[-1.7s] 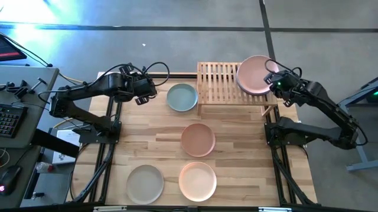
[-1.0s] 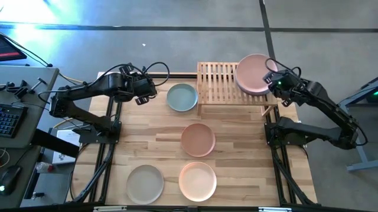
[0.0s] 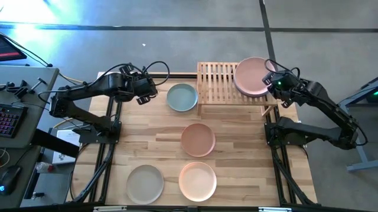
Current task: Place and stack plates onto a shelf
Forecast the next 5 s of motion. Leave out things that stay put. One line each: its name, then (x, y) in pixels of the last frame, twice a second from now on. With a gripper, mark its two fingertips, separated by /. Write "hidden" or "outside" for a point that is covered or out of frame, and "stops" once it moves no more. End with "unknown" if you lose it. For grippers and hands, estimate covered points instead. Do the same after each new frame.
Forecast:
robot's left gripper: (140, 77)/(142, 81) (140, 77)/(142, 81) (140, 77)/(142, 81) (140, 77)/(142, 81) (140, 77)/(142, 81) (140, 77)/(142, 81) (140, 77)/(142, 81) (140, 77)/(142, 80) (141, 77)/(143, 80) (142, 80)/(144, 83) (141, 87)/(143, 91)
robot's right gripper: (268, 88)/(268, 88) (269, 89)/(269, 89) (269, 89)/(269, 89) (268, 84)/(270, 87) (267, 85)/(270, 87) (265, 89)/(268, 91) (261, 93)/(264, 95) (257, 94)/(260, 96) (255, 94)/(258, 96) (247, 89)/(250, 91) (241, 80)/(242, 82)

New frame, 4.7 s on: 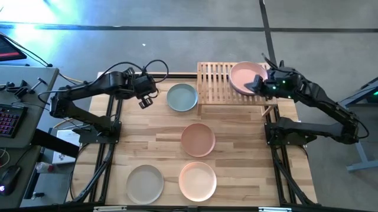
robot's left gripper: (142, 85)/(144, 88) (142, 90)/(144, 93) (144, 96)/(146, 99) (145, 101)/(147, 103) (147, 109)/(150, 111) (147, 118)/(150, 119) stops
robot's right gripper: (244, 85)/(246, 87) (235, 82)/(235, 82) (214, 112)/(215, 111) (204, 132)/(205, 129) (205, 156)/(205, 152) (205, 159)/(205, 155) (205, 157)/(205, 153) (206, 154)/(205, 151) (207, 155)/(206, 151) (207, 154)/(207, 154) (199, 153)/(199, 153)

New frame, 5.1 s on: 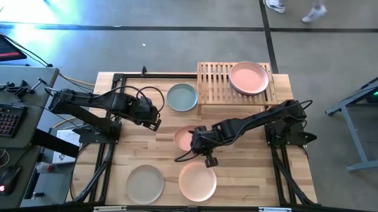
terracotta plate: (191, 139) (195, 117) (199, 95) (203, 73) (203, 74) (207, 77) (213, 77) (216, 78) (218, 79) stops
robot's left gripper: (148, 120)/(151, 121) (148, 119)/(151, 120) (148, 118)/(151, 120) (147, 108)/(150, 110) (146, 98)/(148, 101) stops
robot's right gripper: (197, 152)/(197, 152) (198, 140)/(198, 140) (200, 111)/(200, 111) (199, 88)/(199, 88) (198, 86)/(198, 86) (201, 87)/(201, 87) (207, 87)/(207, 87) (207, 89)/(207, 89) (208, 92)/(208, 92) stops

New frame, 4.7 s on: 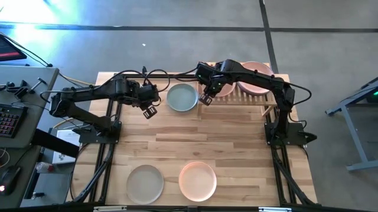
robot's left gripper: (146, 99)/(148, 102) (150, 98)/(152, 101) (156, 96)/(156, 99) (166, 96)/(166, 100) (170, 103)/(170, 107) (165, 106)/(164, 109) (171, 105)/(170, 108) (172, 107)/(171, 110) stops

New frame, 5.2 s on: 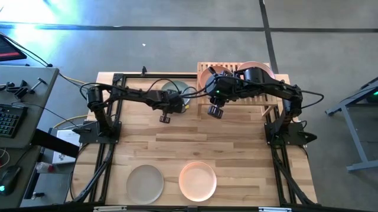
teal plate: (176, 95) (170, 94) (164, 81) (169, 64) (177, 59) (183, 63) (186, 67) (189, 70) (190, 70) (190, 72) (195, 72)
robot's left gripper: (172, 108)/(172, 108) (168, 107)/(168, 107) (164, 98)/(164, 98) (166, 79)/(166, 79) (171, 76)/(171, 77) (177, 84)/(177, 84) (180, 85)/(180, 85) (181, 86)/(181, 86) (182, 86)/(182, 86) (184, 87)/(183, 88) (181, 85)/(181, 88)
robot's right gripper: (210, 98)/(211, 96) (210, 98)/(211, 96) (211, 96)/(212, 93) (215, 74)/(217, 72) (211, 56)/(213, 55) (209, 55)/(212, 54) (206, 64)/(209, 63) (206, 65)/(208, 64) (207, 65)/(207, 65) (206, 66)/(207, 66) (210, 65)/(210, 65)

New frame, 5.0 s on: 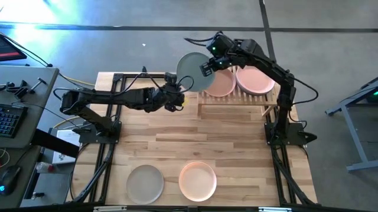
teal plate: (196, 72) (210, 62) (214, 70) (214, 77) (217, 77) (218, 78) (217, 79) (217, 81) stops
robot's left gripper: (181, 85)/(181, 87) (179, 83)/(180, 86) (179, 83)/(180, 86) (179, 83)/(180, 86) (179, 82)/(180, 85) (179, 82)/(180, 85) (179, 82)/(180, 85) (179, 82)/(180, 85) (179, 82)/(180, 85) (169, 89)/(170, 92) (158, 105)/(159, 107)
robot's right gripper: (211, 64)/(211, 64) (225, 53)/(225, 53) (226, 61)/(226, 61) (226, 66)/(226, 66) (229, 67)/(229, 67) (229, 67)/(229, 67) (229, 67)/(229, 67) (228, 68)/(228, 68) (227, 69)/(229, 67) (221, 78)/(223, 76) (215, 111)/(216, 108)

